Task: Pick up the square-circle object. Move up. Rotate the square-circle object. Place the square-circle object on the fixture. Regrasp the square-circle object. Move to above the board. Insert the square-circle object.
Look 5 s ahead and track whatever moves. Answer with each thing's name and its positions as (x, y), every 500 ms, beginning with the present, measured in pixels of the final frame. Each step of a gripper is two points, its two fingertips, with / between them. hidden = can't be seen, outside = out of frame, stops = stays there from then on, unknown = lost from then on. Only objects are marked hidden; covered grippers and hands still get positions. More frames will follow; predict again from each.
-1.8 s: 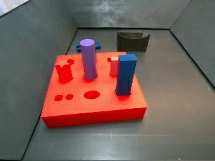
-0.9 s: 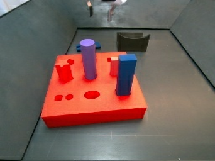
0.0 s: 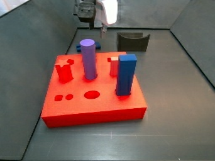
blue two-pronged square-circle object: (89, 46) (89, 46) (89, 46) (89, 46) (89, 46) (89, 46) (90, 46) (91, 42) (90, 32) (90, 26) (91, 22)
gripper: (104, 38)/(93, 30) (101, 40)/(93, 32) (94, 50)/(88, 41) (96, 49)/(92, 40) (98, 52)/(94, 43) (96, 49)/(94, 45) (97, 48)/(95, 44) (98, 46)/(96, 42) (98, 35)/(96, 32) (98, 22)/(96, 19) (96, 22)/(97, 19)

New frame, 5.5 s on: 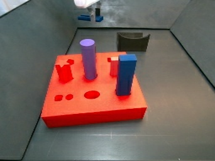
blue two-pronged square-circle object: (91, 18) (92, 18) (94, 17) (96, 17) (95, 18) (96, 27) (96, 33) (96, 37) stops
gripper: (95, 22)/(99, 19) (94, 22)/(100, 19) (93, 21)/(101, 20) (92, 21)/(101, 20) (92, 22)/(101, 22) (92, 31)/(101, 31) (93, 37)/(101, 37) (93, 41)/(101, 41) (88, 42)/(106, 41) (88, 33)/(106, 32) (88, 24)/(107, 23)

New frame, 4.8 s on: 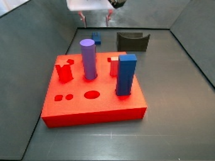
gripper: (88, 27)/(107, 26) (87, 23)/(106, 21) (88, 27)/(105, 22) (90, 28)/(102, 22) (93, 28)/(100, 21) (96, 29)/(97, 21) (100, 28)/(93, 22) (103, 27)/(91, 22) (105, 26)/(89, 23) (106, 25)/(87, 24) (106, 26)/(87, 26)

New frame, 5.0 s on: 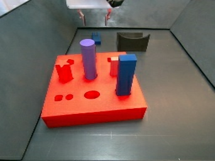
blue two-pronged square-circle object: (96, 38) (96, 38) (96, 38) (96, 34) (96, 30) (96, 22) (95, 13) (95, 5) (100, 0) (110, 1) (121, 2)
gripper: (106, 26)/(87, 26) (105, 34)/(87, 34) (105, 40)/(88, 40) (101, 41)/(93, 41) (101, 32)/(92, 33) (101, 26)/(93, 26) (101, 16)/(92, 17) (100, 5)/(91, 5) outside/(96, 1) (118, 2)/(107, 3) (129, 2)/(117, 4)

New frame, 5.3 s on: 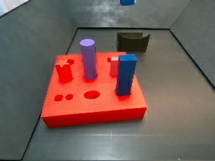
blue two-pronged square-circle object: (127, 2) (131, 3) (135, 5) (134, 9) (133, 26) (133, 31) (133, 35) (133, 39) stops
gripper: (134, 4)/(122, 5) (137, 4)/(127, 5) (142, 4)/(132, 5) (141, 10)/(131, 10) (139, 27)/(130, 27) (139, 38)/(130, 37) (145, 36)/(125, 35) (148, 21)/(127, 21) (153, 7)/(129, 6) (155, 1)/outside (154, 2)/outside

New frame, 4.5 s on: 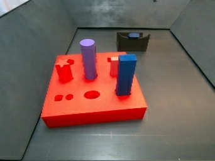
blue two-pronged square-circle object: (133, 39) (133, 39) (133, 39) (133, 39) (133, 39) (133, 39) (133, 39) (133, 39) (133, 39) (128, 31) (120, 17)
gripper: (155, 1)/outside (154, 2)/outside (153, 1)/outside outside outside outside (146, 9)/(124, 8) (143, 24)/(123, 24) (142, 35)/(123, 36) (133, 35)/(125, 35) (125, 20)/(115, 20)

